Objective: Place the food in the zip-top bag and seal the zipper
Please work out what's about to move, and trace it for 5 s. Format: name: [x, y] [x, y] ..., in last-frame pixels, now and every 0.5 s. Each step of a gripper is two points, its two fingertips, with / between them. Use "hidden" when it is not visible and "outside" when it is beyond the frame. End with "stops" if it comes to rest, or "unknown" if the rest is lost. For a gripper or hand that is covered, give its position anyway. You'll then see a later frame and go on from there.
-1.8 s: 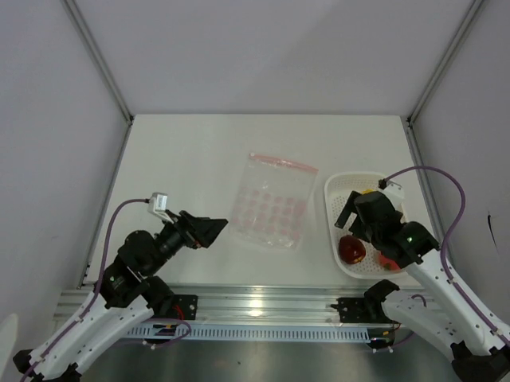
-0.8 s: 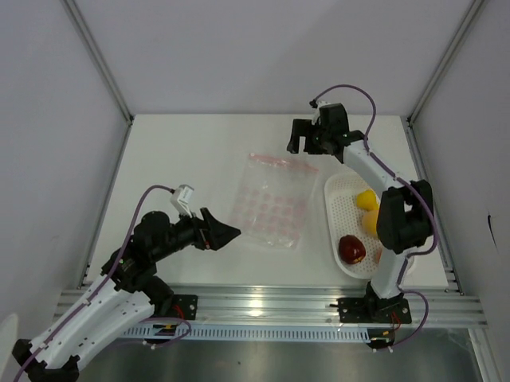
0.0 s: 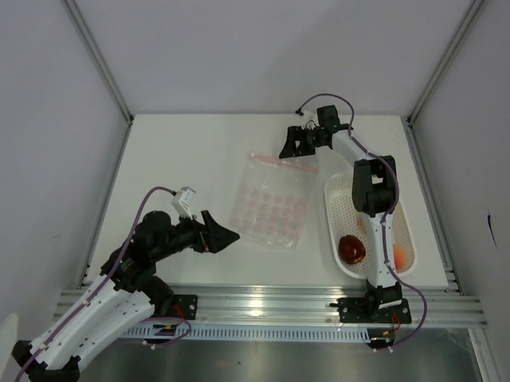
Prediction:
clear zip-top bag with pink dots: [273, 201] [271, 206] [267, 216] [253, 232] [247, 242] [246, 250] [246, 251] [246, 249] [236, 230] [237, 234] [238, 235]
robot's left gripper: [221, 232]/[238, 234] [222, 233]/[238, 235] [221, 230]/[238, 230] [223, 219]/[242, 217] [237, 205]/[255, 194] [249, 215]/[264, 202] [257, 218]/[265, 211] [262, 214]/[262, 214] [261, 204]/[261, 204] [263, 213]/[263, 213] [264, 213]/[264, 213]
robot's right gripper: [280, 158]/[292, 156] [278, 165]/[286, 164] [282, 182]/[284, 182] [272, 191]/[272, 191] [269, 215]/[269, 215] [270, 216]/[270, 216] [267, 221]/[267, 221] [263, 226]/[282, 211] [342, 181]/[370, 192] [349, 212]/[372, 231] [346, 232]/[368, 252]

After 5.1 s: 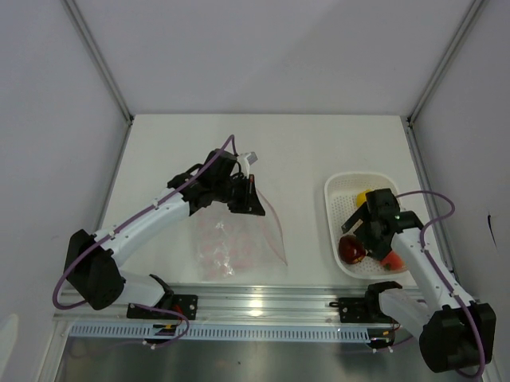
clear zip-top bag with pink dots: [238, 235] [238, 235] [239, 236] [240, 236] [240, 237] [239, 237] [241, 240] [240, 246] [234, 251] [224, 248] [222, 251]
dark red apple: [351, 249] [351, 249] [323, 223] [291, 205] [270, 222] [274, 229] [284, 226] [282, 229] [277, 250] [268, 251] [271, 236]
robot's left gripper: [264, 213]/[264, 213] [265, 213]/[265, 213] [265, 216]/[265, 216] [267, 217]/[267, 217] [265, 219]/[265, 219] [266, 221]/[266, 221] [271, 229]/[271, 229] [273, 231]/[273, 231] [267, 236]/[267, 236] [265, 235]/[265, 235] [262, 245]/[262, 245]
robot's right gripper: [345, 233]/[367, 253] [339, 241]/[359, 259] [343, 218]/[363, 232] [271, 210]/[292, 206] [256, 226]/[275, 219] [264, 236]/[283, 230] [272, 229]/[293, 225] [267, 233]/[287, 227] [269, 259]/[282, 249] [261, 260]/[274, 249] [259, 242]/[277, 234]

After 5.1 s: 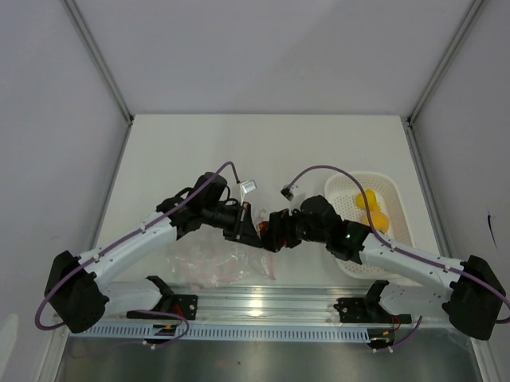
clear zip-top bag with pink dots: [222, 251] [224, 251] [232, 248] [238, 247] [248, 241] [252, 238] [251, 239] [248, 237] [261, 217] [263, 210] [265, 211]
dark red apple: [271, 235] [276, 229] [343, 204] [350, 230] [341, 227] stops
red-orange peach: hidden hidden [391, 257] [391, 257] [382, 258] stops
robot's left gripper: [262, 245]/[262, 245] [260, 241]/[260, 241] [264, 233]/[264, 233] [269, 232]/[269, 232] [279, 224]/[279, 224] [282, 222]/[282, 222] [281, 222]/[281, 222] [279, 225]/[279, 225] [267, 216]/[267, 216] [261, 214]/[261, 214] [261, 213]/[261, 213]
robot's right gripper: [258, 242]/[275, 234] [266, 237]/[285, 229] [331, 200]/[354, 208] [340, 226]/[361, 238] [325, 218]/[352, 226] [293, 214]/[316, 210] [281, 226]/[295, 221] [284, 224]/[284, 224] [305, 205]/[305, 205] [311, 205]/[311, 205] [314, 209]/[314, 209]

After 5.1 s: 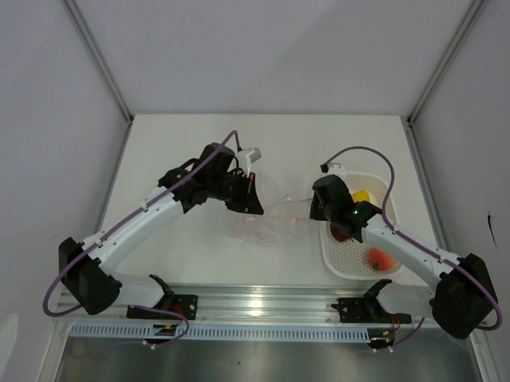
clear zip-top bag with pink dots: [265, 211] [259, 222] [255, 221] [252, 221] stops
dark red apple: [343, 228] [343, 228] [343, 228] [343, 228] [342, 228] [339, 229] [339, 230] [326, 210] [301, 208] [288, 211] [271, 222]
robot's left gripper: [262, 211]/[262, 211] [267, 209]/[267, 209] [271, 203]/[271, 203] [270, 203]/[270, 203] [268, 208]/[268, 208] [268, 208]/[268, 208] [268, 208]/[268, 208] [269, 209]/[269, 209] [273, 203]/[273, 203] stops
robot's right gripper: [313, 208]/[313, 208] [296, 206]/[320, 205] [327, 197]/[354, 208] [341, 226]/[363, 244] [336, 217]/[356, 236] [334, 215]/[354, 233] [335, 217]/[353, 233] [328, 197]/[348, 211] [289, 197]/[312, 203] [275, 203]/[298, 207] [273, 204]/[299, 208]

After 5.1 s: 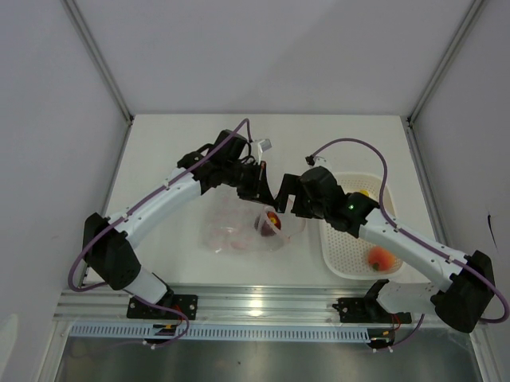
dark red apple: [268, 224] [241, 216] [241, 216] [240, 216] [240, 216] [240, 216] [240, 216] [237, 215] [235, 214] [232, 213] [229, 211]
orange with green leaf: hidden [367, 224] [367, 224] [367, 224] [366, 223] [359, 220] [331, 204] [298, 207] [277, 213] [262, 217] [252, 217]
robot's right gripper: [273, 204]/[300, 208] [299, 190]/[325, 198] [359, 199]/[381, 219] [364, 213]/[384, 234] [359, 212]/[377, 231] [361, 212]/[377, 228] [332, 196]/[350, 207] [287, 207]/[305, 210] [274, 214]/[292, 215] [270, 216]/[293, 216] [280, 205]/[304, 206]

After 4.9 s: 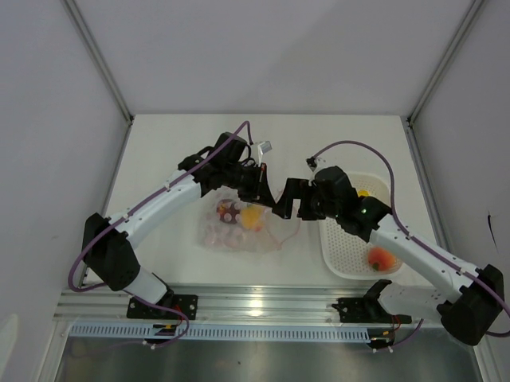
yellow pear: [361, 201] [361, 201] [361, 201] [361, 202] [362, 203] [360, 200] [359, 197] [359, 197] [360, 196] [362, 188] [362, 189]
robot's right gripper: [274, 209]/[298, 210] [329, 182]/[354, 194] [341, 194]/[366, 206] [347, 194]/[372, 205] [348, 195]/[371, 202] [358, 198]/[364, 200] [351, 191]/[372, 199] [350, 193]/[373, 202] [356, 195]/[371, 201] [363, 197]/[364, 198] [355, 198]/[371, 204]

